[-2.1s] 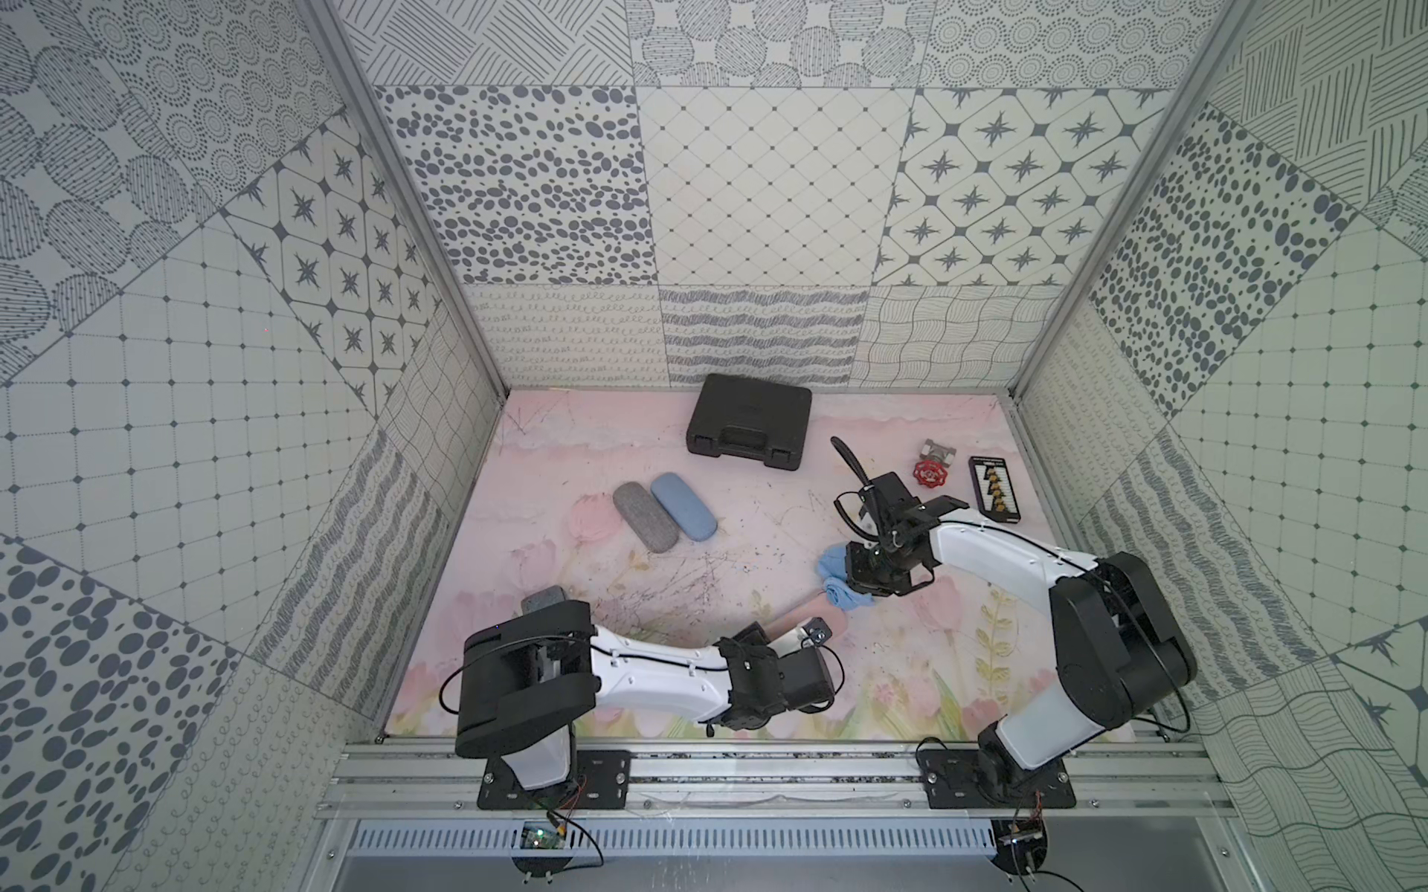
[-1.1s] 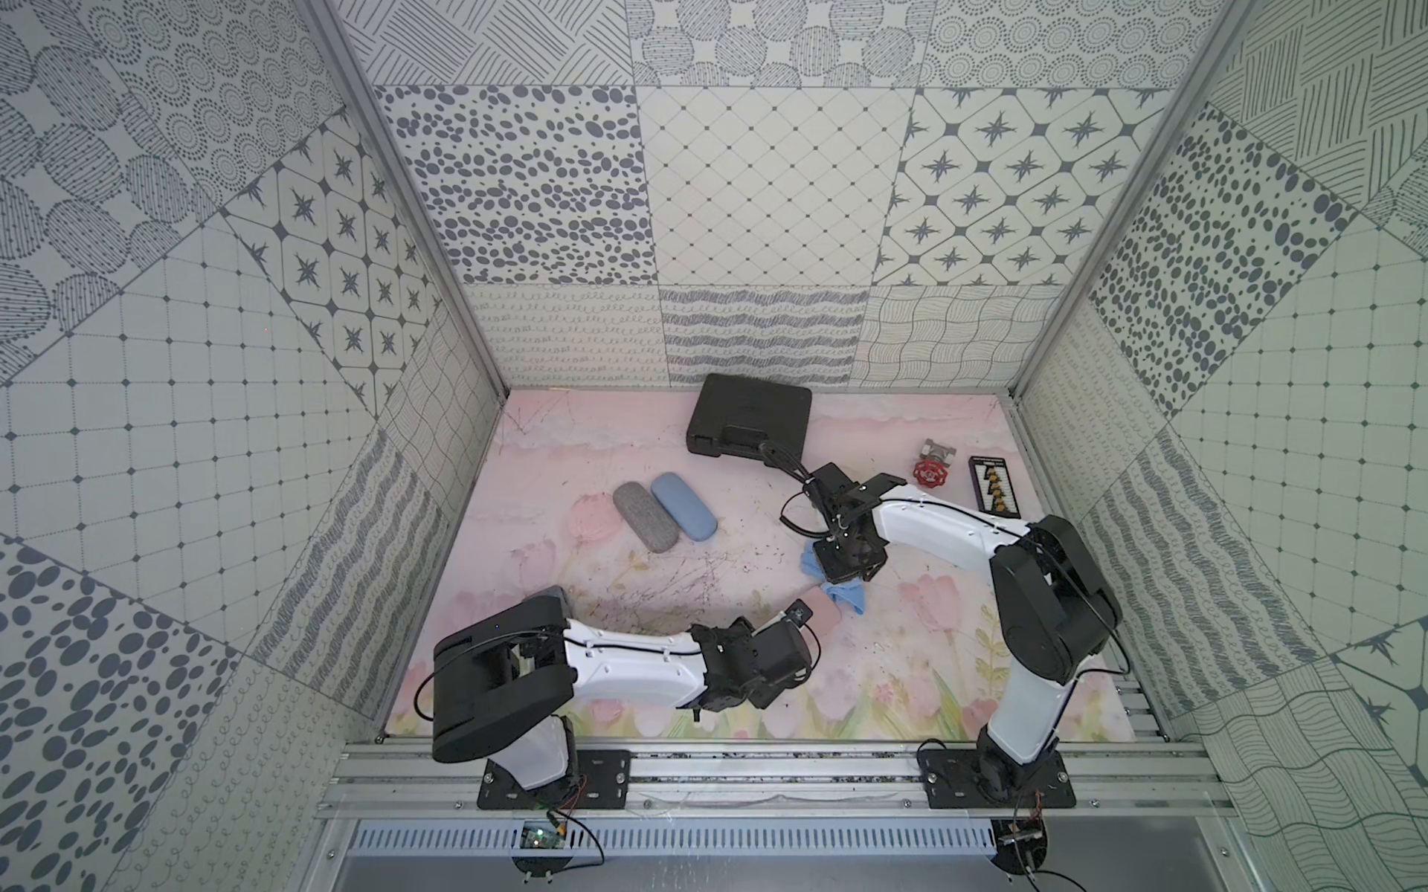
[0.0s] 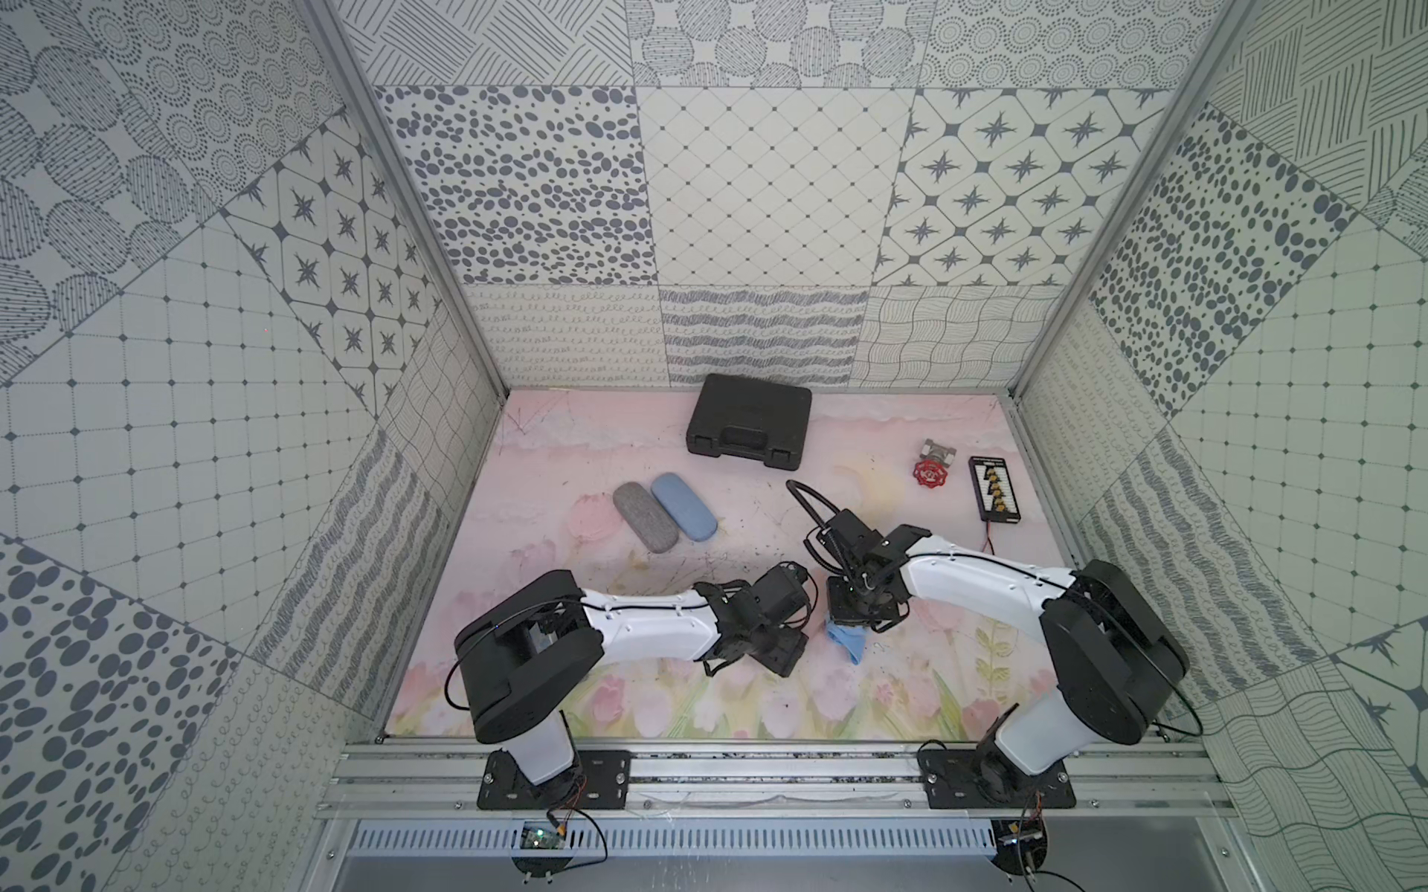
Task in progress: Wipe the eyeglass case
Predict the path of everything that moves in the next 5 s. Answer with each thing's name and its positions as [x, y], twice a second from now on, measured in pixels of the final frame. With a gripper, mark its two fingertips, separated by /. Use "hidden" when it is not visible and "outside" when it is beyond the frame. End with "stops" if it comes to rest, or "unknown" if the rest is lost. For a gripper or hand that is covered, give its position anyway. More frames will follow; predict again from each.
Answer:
blue cloth: [846, 631] [830, 642] [886, 578] [852, 625] [823, 644] [824, 618] [813, 599] [829, 604] [846, 570] [828, 606] [815, 605]
robot's left gripper: [765, 634]/[799, 656] [770, 631]/[804, 650] [783, 660]/[813, 668] [787, 671]/[811, 664] [775, 671]/[798, 658] [775, 670]/[797, 658] [782, 670]/[804, 658] [774, 658]/[798, 647] [777, 651]/[810, 661] [768, 642]/[800, 662] [753, 638]/[785, 661]
robot's right gripper: [840, 619]/[848, 619] [824, 625]/[831, 627] [890, 573]/[898, 575] [836, 602]/[842, 604] [794, 664]/[800, 664] [838, 573]/[843, 575] [800, 601]/[806, 601] [799, 665]/[803, 665] [842, 574]/[848, 575] [839, 590]/[845, 592] [811, 616]/[818, 617]

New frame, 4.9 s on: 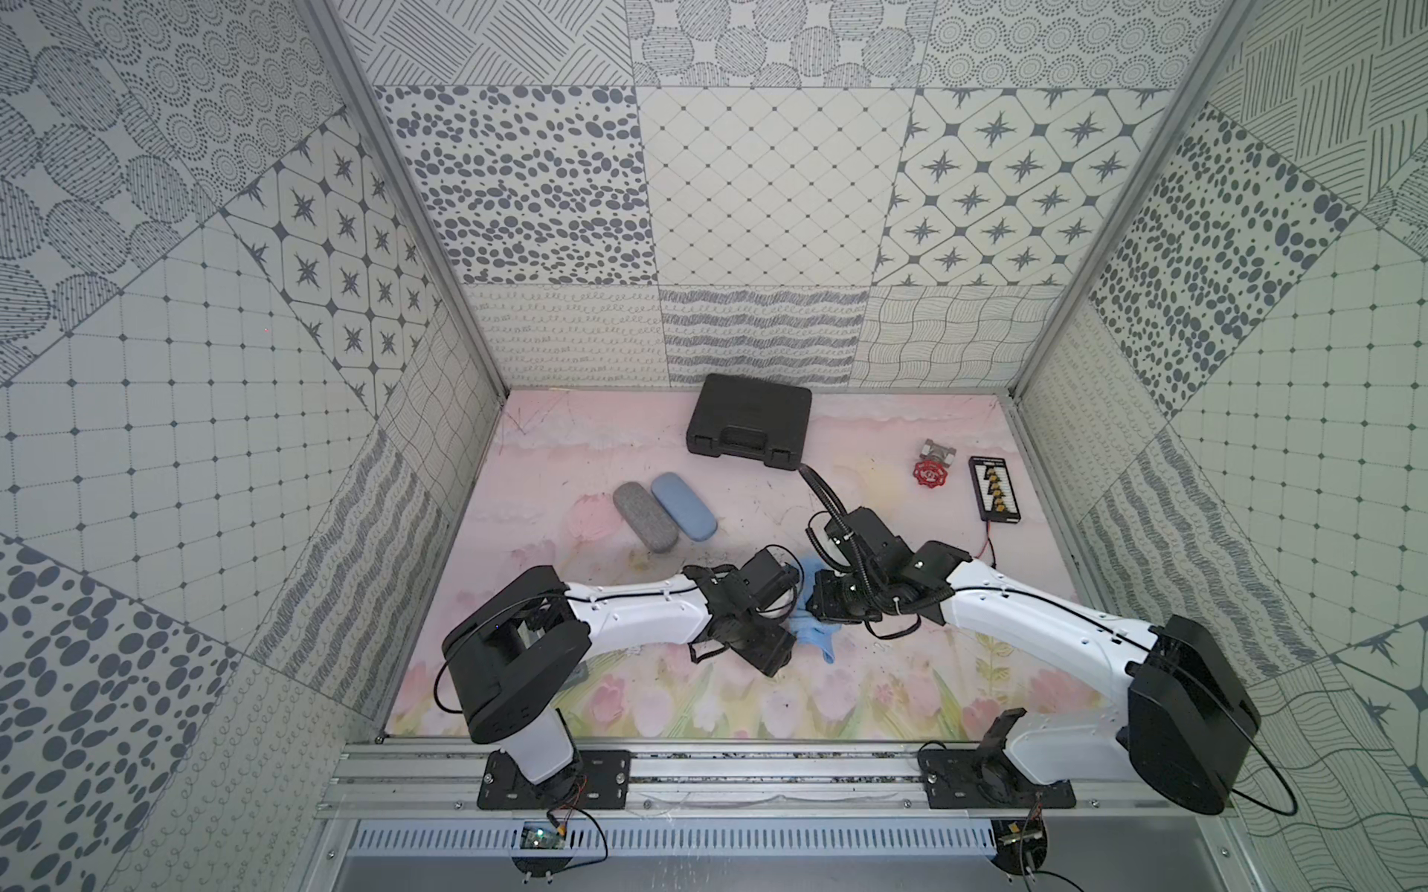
blue cloth: [812, 613] [832, 551] [750, 586] [865, 560] [925, 544] [938, 552] [914, 568] [839, 617] [867, 606] [863, 573] [859, 568]
pink eyeglass case: hidden [803, 627] hidden [819, 613] [863, 599] [888, 589] [894, 581] [919, 551] stops
robot's left gripper: [755, 638]/[787, 661] [749, 645]/[779, 675] [755, 639]/[781, 675] [760, 633]/[790, 664] [823, 620]/[860, 638] [859, 609]/[900, 616] [852, 599]/[903, 603] [729, 547]/[786, 551] [659, 556]/[704, 551] [645, 563]/[689, 556] [625, 560]/[677, 547]
robot's right gripper: [809, 608]/[816, 608] [834, 551]/[841, 552] [764, 608]/[770, 609] [876, 581]/[883, 583] [927, 549]/[934, 553] [939, 553]/[946, 557] [934, 559]/[941, 562] [839, 624]/[846, 626] [872, 614]/[879, 615] [876, 575]/[883, 577] [851, 567]/[857, 569]

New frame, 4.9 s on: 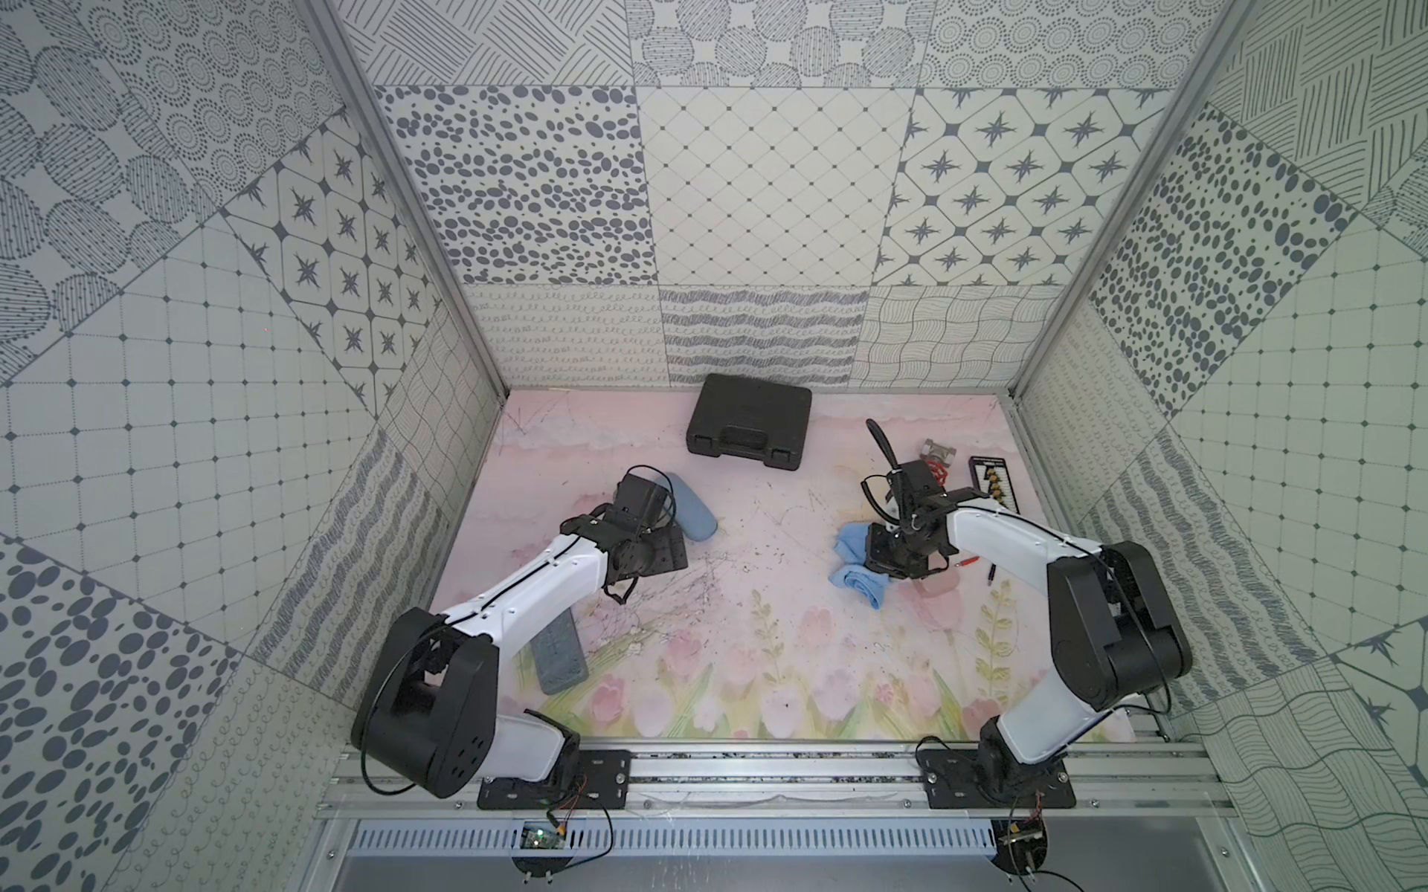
blue cloth: [861, 564] [848, 582] [847, 581] [846, 580] [852, 575] [879, 556] [875, 561] [857, 578] [838, 594] [824, 603] [830, 606]
gray eyeglass case: [645, 515] [647, 515] hidden hidden hidden [766, 571] [787, 616] stops
robot's left gripper: [627, 564]/[678, 552] [632, 531]/[677, 519] [627, 530]/[668, 521] [629, 538]/[656, 531] [632, 524]/[662, 518] [750, 613]/[777, 621] [759, 634]/[798, 653] [746, 641]/[784, 677] [751, 631]/[783, 665] [750, 624]/[781, 661] [760, 623]/[783, 653]
robot's right gripper: [863, 568]/[869, 570] [853, 586]/[859, 588] [850, 584]/[857, 586] [849, 583]/[855, 586] [854, 580]/[861, 583] [884, 561]/[890, 564] [883, 563]/[889, 566] [871, 575]/[878, 577] [848, 597]/[855, 598] [824, 618]/[830, 620] [820, 619]/[826, 620]

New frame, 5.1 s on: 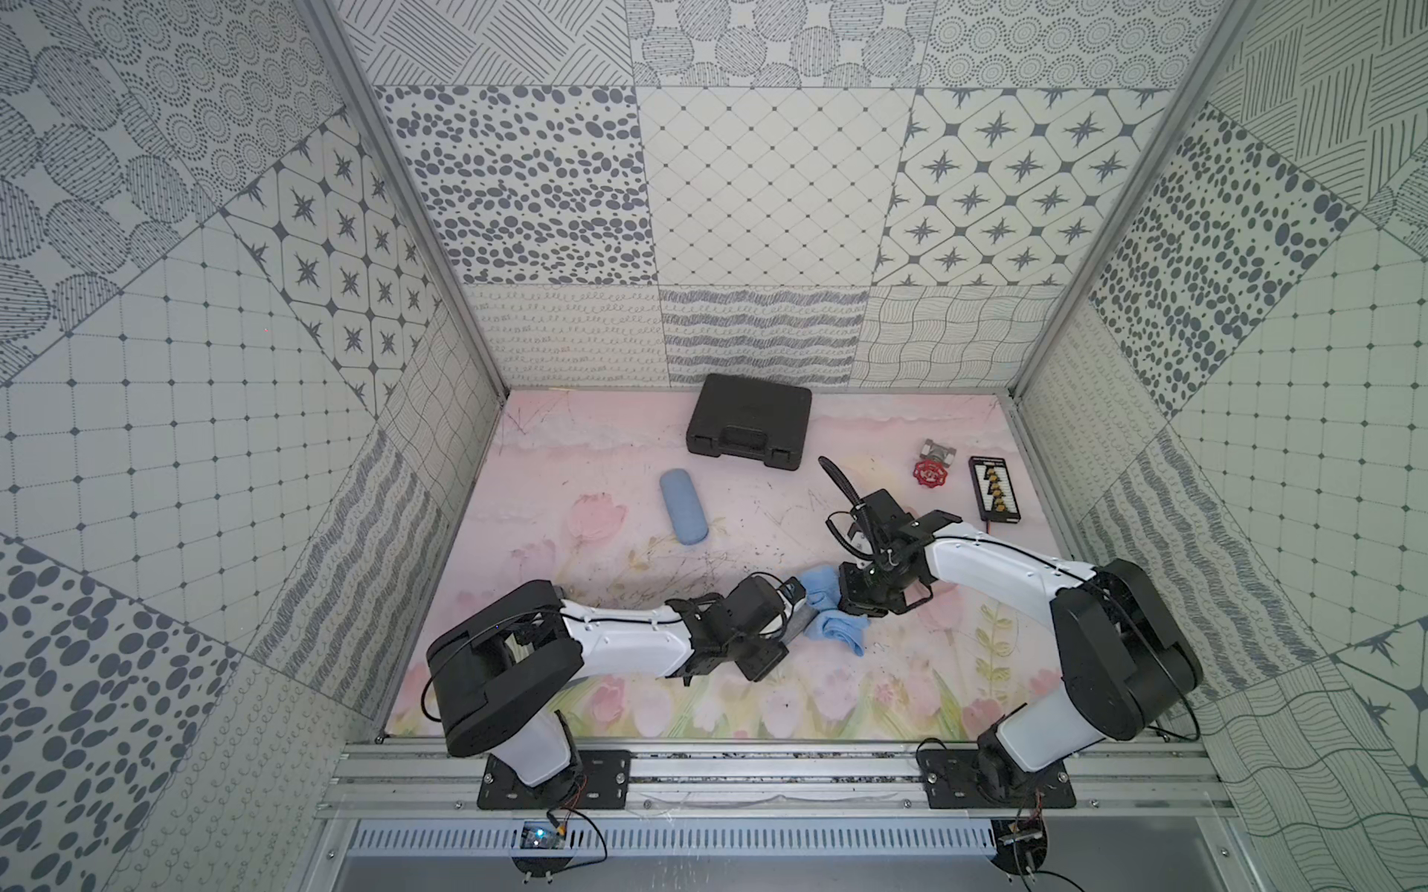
blue cloth: [832, 607] [799, 608] [821, 589] [846, 598] [772, 598] [800, 591] [839, 608] [803, 623] [801, 626] [778, 573] [760, 598]
gray eyeglass case: [785, 620] [775, 629] [783, 627] [792, 629] [801, 647] [794, 639] [792, 637] [780, 643] [775, 644] [791, 640] [802, 642]
robot's right gripper: [838, 612]/[845, 613] [801, 628]/[808, 629] [826, 588]/[833, 587] [851, 593]/[858, 592] [788, 616]/[794, 616] [784, 609]/[790, 608] [851, 605]/[858, 604] [819, 623]/[826, 624] [799, 630]/[806, 630] [792, 567]/[798, 565] [769, 619]/[775, 618]

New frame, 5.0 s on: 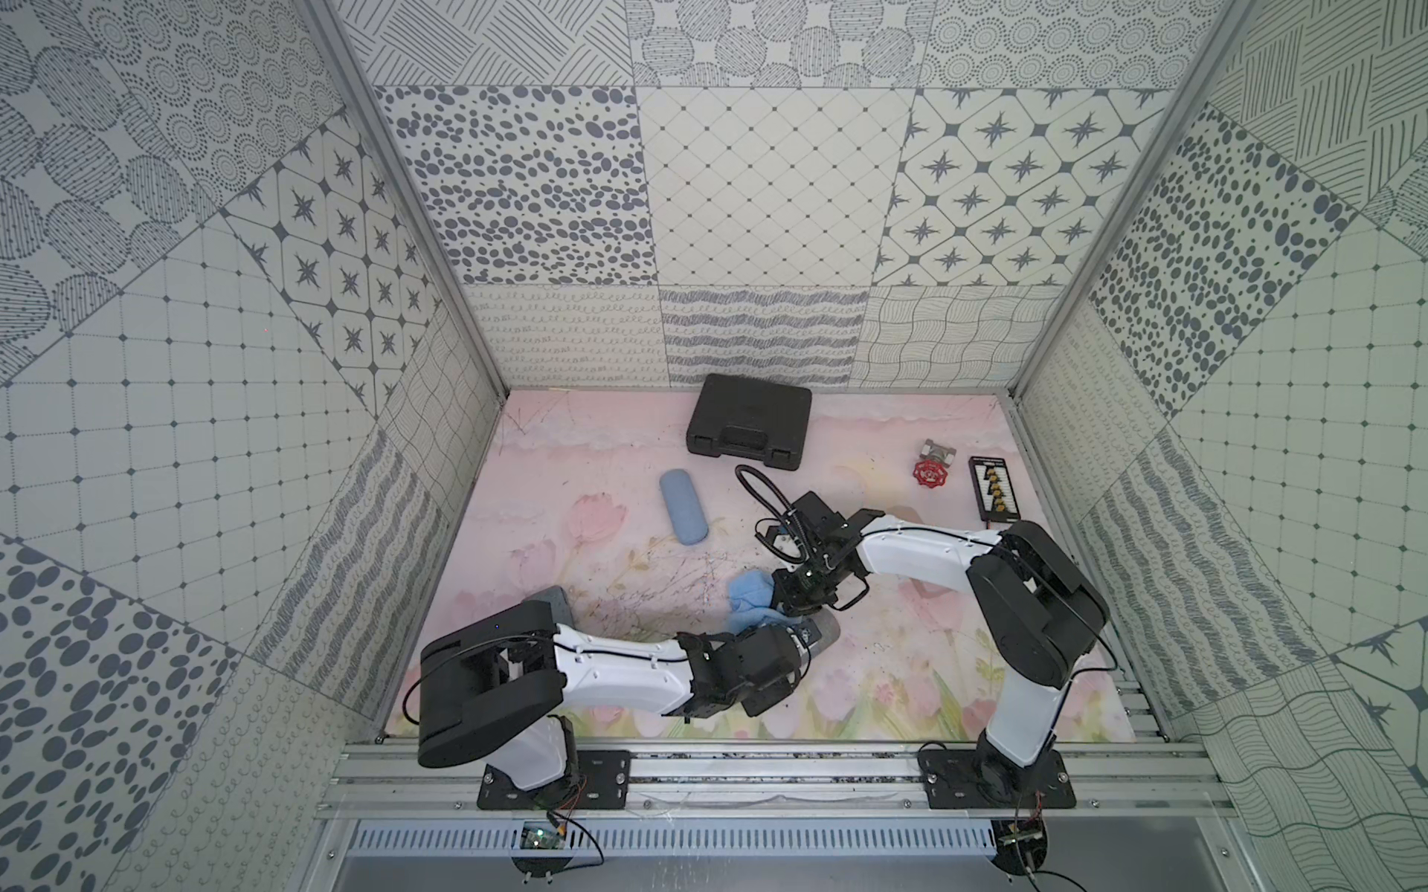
blue cloth: [759, 600] [809, 592] [839, 605] [852, 628] [819, 657] [821, 631] [825, 617] [830, 603] [851, 596] [825, 600] [825, 552]
robot's left gripper: [762, 644]/[782, 679] [768, 649]/[790, 682] [765, 650]/[789, 680] [763, 649]/[790, 675] [759, 643]/[787, 668] [759, 642]/[787, 666] [754, 642]/[782, 666] [752, 645]/[780, 670] [752, 645]/[788, 675] [781, 663]/[819, 693] [791, 643]/[828, 680]
robot's right gripper: [775, 617]/[781, 616] [835, 599]/[842, 598] [832, 609]/[839, 609] [856, 635]/[863, 636] [793, 672]/[800, 672] [831, 591]/[836, 594] [808, 622]/[815, 621] [796, 620]/[803, 619] [860, 596]/[867, 595] [817, 598]/[824, 597] [834, 547]/[842, 547]

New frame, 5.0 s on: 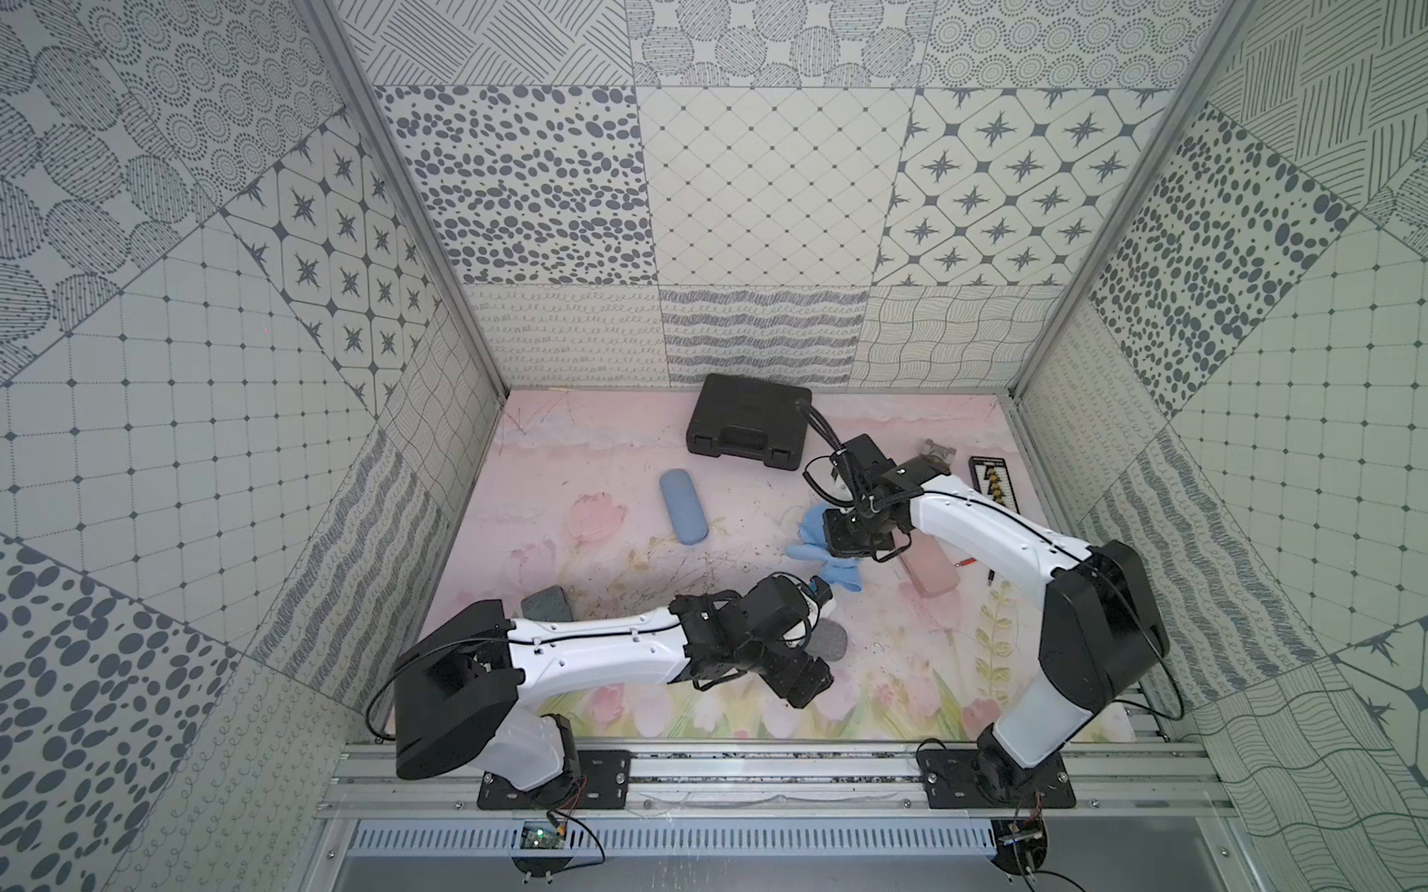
blue cloth: [823, 546] [852, 632] [853, 637] [857, 596] [839, 594] [808, 622] [815, 609] [835, 594] [801, 620] [821, 604] [810, 613]
gray eyeglass case: [810, 656] [805, 640] [792, 624] [791, 618] [790, 623] [777, 632] [776, 637] [789, 634] [779, 640] stops
robot's left gripper: [793, 646]/[829, 682] [750, 605]/[791, 630] [744, 638]/[782, 652] [745, 626]/[786, 647] [749, 614]/[783, 656] [749, 635]/[768, 664] [750, 637]/[769, 667] [749, 646]/[770, 676] stops
robot's right gripper: [830, 551]/[837, 551] [883, 649]/[890, 650] [845, 634]/[853, 635] [869, 588]/[876, 588] [836, 601]/[843, 601] [797, 636]/[803, 638] [836, 601]/[843, 602] [846, 601]/[853, 602] [801, 623]/[808, 626] [823, 613]/[830, 613] [809, 619]/[816, 618]

